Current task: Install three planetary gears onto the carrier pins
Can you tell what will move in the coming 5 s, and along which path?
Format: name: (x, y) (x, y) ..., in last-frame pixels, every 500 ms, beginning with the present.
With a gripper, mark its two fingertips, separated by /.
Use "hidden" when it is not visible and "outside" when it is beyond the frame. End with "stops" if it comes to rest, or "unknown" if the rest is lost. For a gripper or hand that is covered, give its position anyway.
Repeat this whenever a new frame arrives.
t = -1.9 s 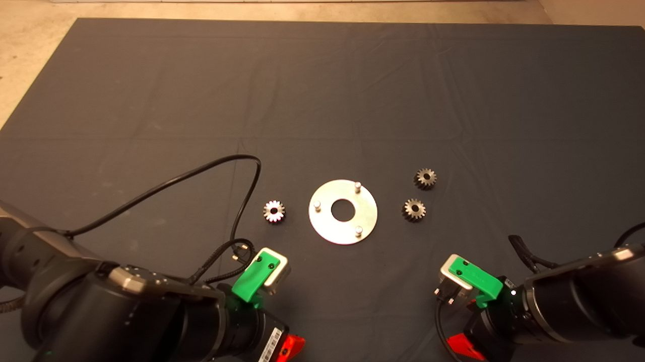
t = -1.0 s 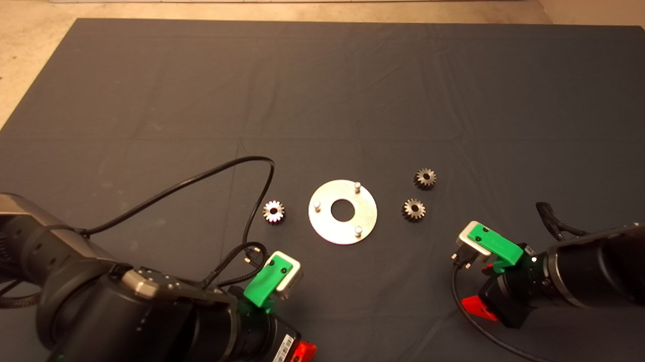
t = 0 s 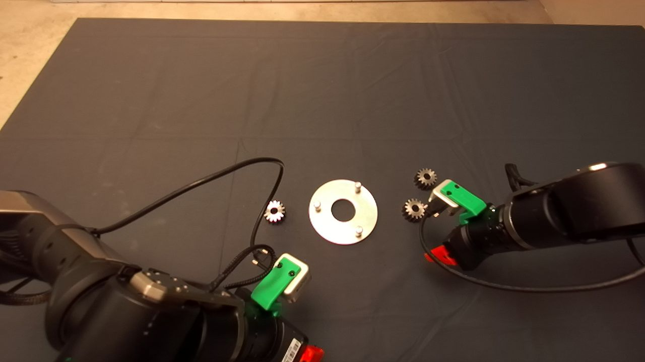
robot's right gripper: (427, 252)/(450, 231) (427, 239)/(449, 217) (429, 229)/(451, 209) (425, 227)/(447, 207) (412, 223)/(434, 204) (414, 220)/(435, 200) (411, 220)/(432, 201) (406, 217)/(427, 199) (408, 216)/(424, 202) (409, 218)/(422, 207) (411, 217)/(422, 207)

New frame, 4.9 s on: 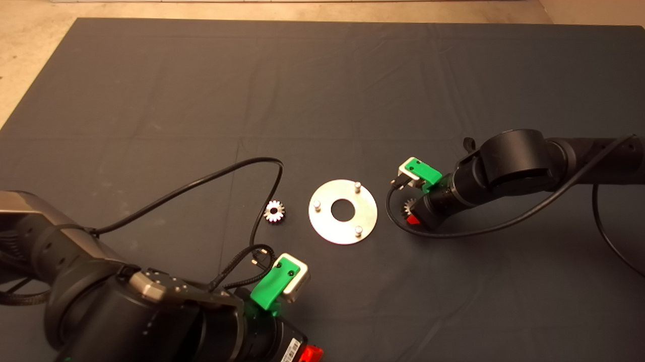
small steel gear: (413, 209) (413, 211) (411, 218) (412, 224) (399, 226) (385, 224) (385, 225) (371, 229) (364, 230) (357, 232) (356, 231)
robot's right gripper: (411, 217)/(422, 207) (411, 217)/(422, 207) (412, 228)/(420, 218) (418, 228)/(425, 216) (402, 241)/(408, 226) (389, 235)/(394, 220) (384, 233)/(388, 218) (374, 235)/(378, 220) (369, 241)/(373, 227) (363, 241)/(367, 227) (363, 239)/(367, 225)

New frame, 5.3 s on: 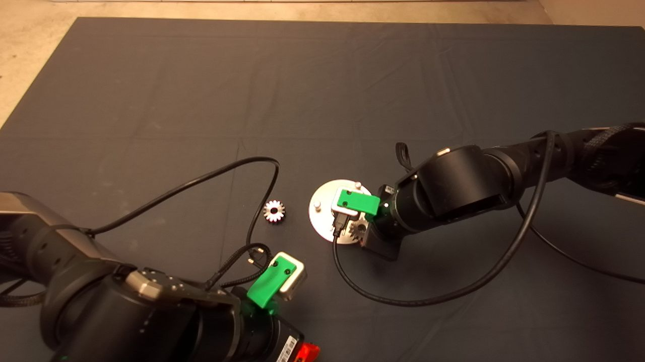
robot's right gripper: (363, 238)/(367, 225) (363, 238)/(367, 225) (363, 238)/(367, 224) (362, 236)/(367, 223) (362, 237)/(366, 224) (361, 237)/(366, 224) (361, 238)/(366, 223) (359, 240)/(366, 221) (358, 246)/(367, 218) (351, 254)/(362, 219) (430, 195)/(450, 170)

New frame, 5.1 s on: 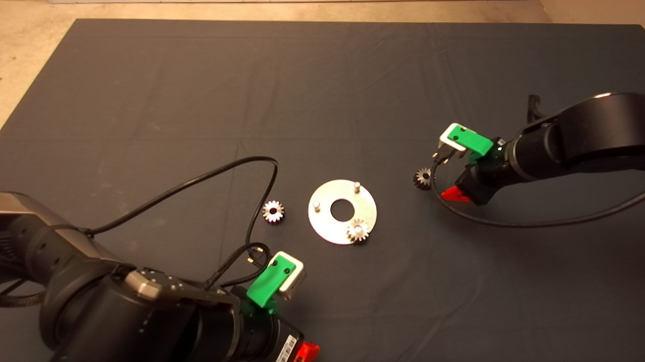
small steel gear: (425, 178) (425, 178) (425, 178) (425, 178) (425, 178) (425, 178) (425, 178) (425, 178) (420, 166) (411, 147) (398, 151)
robot's right gripper: (444, 192)/(466, 168) (441, 189)/(463, 171) (421, 188)/(442, 170) (422, 184)/(442, 167) (420, 183)/(440, 166) (418, 183)/(435, 168) (419, 184)/(433, 172) (421, 183)/(432, 173) (421, 183)/(431, 174) (413, 171)/(423, 161) (373, 184)/(380, 169)

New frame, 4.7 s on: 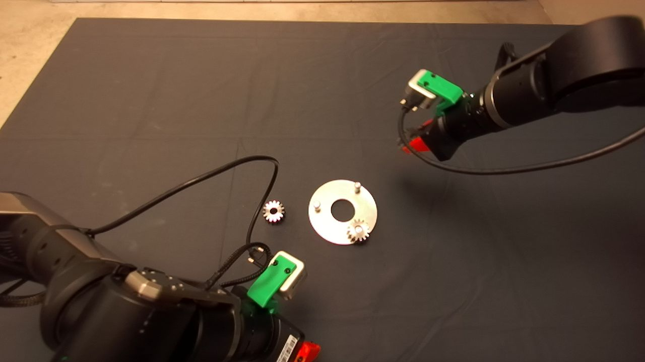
small steel gear: (408, 141) (392, 156) (377, 170) (363, 184) (362, 193) (363, 185) (361, 181) stops
robot's right gripper: (400, 150)/(410, 138) (372, 190)/(380, 176) (368, 191)/(375, 177) (362, 187)/(368, 173) (362, 197)/(368, 184) (364, 189)/(370, 176) (358, 186)/(364, 173) (355, 185)/(362, 173) (357, 185)/(363, 172) (356, 188)/(363, 176) (357, 192)/(363, 179)

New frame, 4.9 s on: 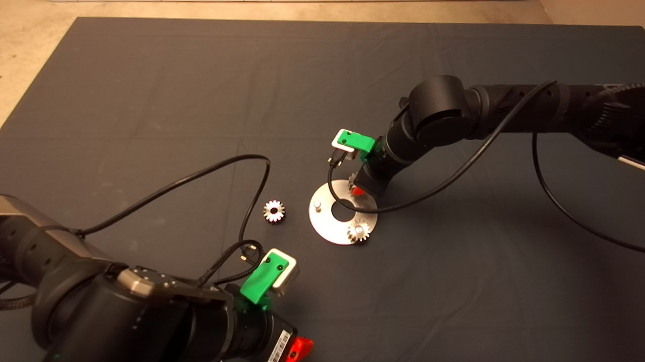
robot's left gripper: (261, 312)/(305, 342) (261, 312)/(305, 342) (261, 312)/(305, 342) (260, 312)/(304, 341) (260, 312)/(304, 341) (261, 304)/(303, 336) (223, 247)/(257, 285) (212, 198)/(247, 229) (217, 206)/(252, 233) (233, 209)/(268, 237) (243, 208)/(278, 234)
robot's right gripper: (357, 191)/(363, 179) (357, 192)/(364, 179) (356, 194)/(365, 178) (354, 197)/(367, 175) (364, 198)/(377, 171) (480, 256)/(493, 225) (524, 284)/(540, 254) (528, 287)/(544, 256) (529, 287)/(546, 257) (538, 286)/(557, 256) (543, 286)/(562, 257)

